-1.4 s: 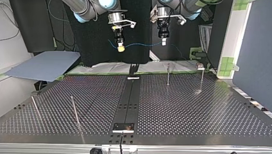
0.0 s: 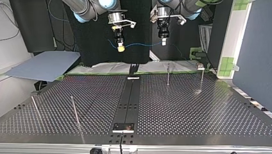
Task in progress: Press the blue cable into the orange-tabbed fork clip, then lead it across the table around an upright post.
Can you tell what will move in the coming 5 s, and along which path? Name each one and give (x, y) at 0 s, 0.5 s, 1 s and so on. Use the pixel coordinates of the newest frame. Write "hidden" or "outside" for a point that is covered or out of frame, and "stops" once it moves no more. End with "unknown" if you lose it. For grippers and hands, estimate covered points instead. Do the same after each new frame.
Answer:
blue cable: (147, 46) (147, 44) (147, 42) (147, 41) (146, 46) (146, 51) (148, 51) (151, 57) (151, 59) (150, 60) (151, 63)
robot's left gripper: (164, 45) (164, 44) (164, 44) (164, 38) (164, 38) (164, 44) (168, 48) (176, 52) (173, 50) (170, 55) (177, 62)
robot's right gripper: (122, 49) (122, 49) (122, 49) (122, 46) (122, 43) (121, 53) (122, 55) (122, 61) (118, 62) (119, 60) (122, 60)

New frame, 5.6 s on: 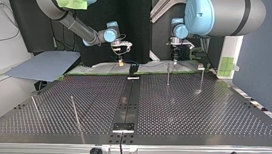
blue cable: (152, 66) (152, 65) (151, 65) (149, 66) (148, 66) (146, 66) (144, 68) (141, 72) (141, 73) stops
robot's left gripper: (175, 64) (181, 70) (180, 71) (178, 66) (177, 70) (178, 70) (178, 74) (179, 75) (179, 75) (177, 66) (175, 62)
robot's right gripper: (122, 63) (121, 64) (120, 66) (118, 68) (116, 71) (111, 75) (108, 78) (101, 79) stops

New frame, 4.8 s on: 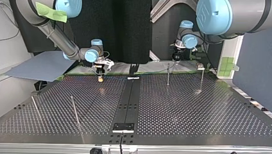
robot's left gripper: (175, 63) (175, 60) (173, 60) (172, 60) (172, 60) (166, 58) (158, 61) (158, 64) (157, 71) (157, 78) (158, 80)

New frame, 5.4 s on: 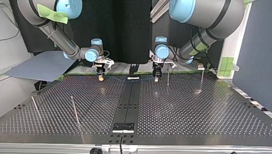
blue cable: (142, 80) (141, 80) (140, 80) (139, 81) (138, 82) (136, 84) (134, 87) (133, 89) (130, 92) (126, 100) (121, 104)
robot's left gripper: (156, 81) (155, 81) (150, 81) (147, 79) (143, 82) (140, 81) (140, 84) (139, 85) (138, 89) (131, 101) (125, 106)
robot's right gripper: (102, 78) (102, 78) (100, 81) (99, 82) (97, 86) (96, 91) (97, 94) (95, 100) (91, 106) (81, 110) (74, 112)

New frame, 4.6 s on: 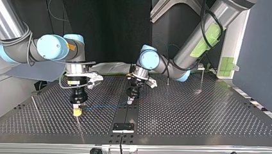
blue cable: (125, 102) (120, 105) (115, 108) (111, 110) (107, 110) (109, 106) (113, 102) (114, 100) stops
robot's left gripper: (130, 103) (124, 107) (116, 110) (111, 109) (106, 110) (106, 108) (106, 108) (113, 106) (114, 103) stops
robot's right gripper: (80, 111) (72, 112) (60, 115) (51, 115) (43, 113) (49, 103) (60, 93) (62, 90) (61, 89) (64, 86) (65, 85)

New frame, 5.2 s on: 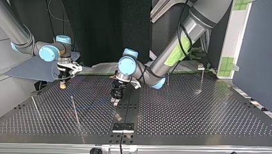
blue cable: (115, 99) (115, 100) (114, 100) (113, 99) (111, 96) (109, 93) (107, 89) (105, 86) (99, 86) (93, 90) (89, 92)
robot's left gripper: (114, 103) (114, 103) (114, 103) (113, 101) (112, 99) (113, 94) (113, 90) (112, 88) (103, 81) (92, 86) (83, 90)
robot's right gripper: (65, 85) (69, 81) (65, 85) (69, 81) (77, 70) (83, 60) (85, 56) stops

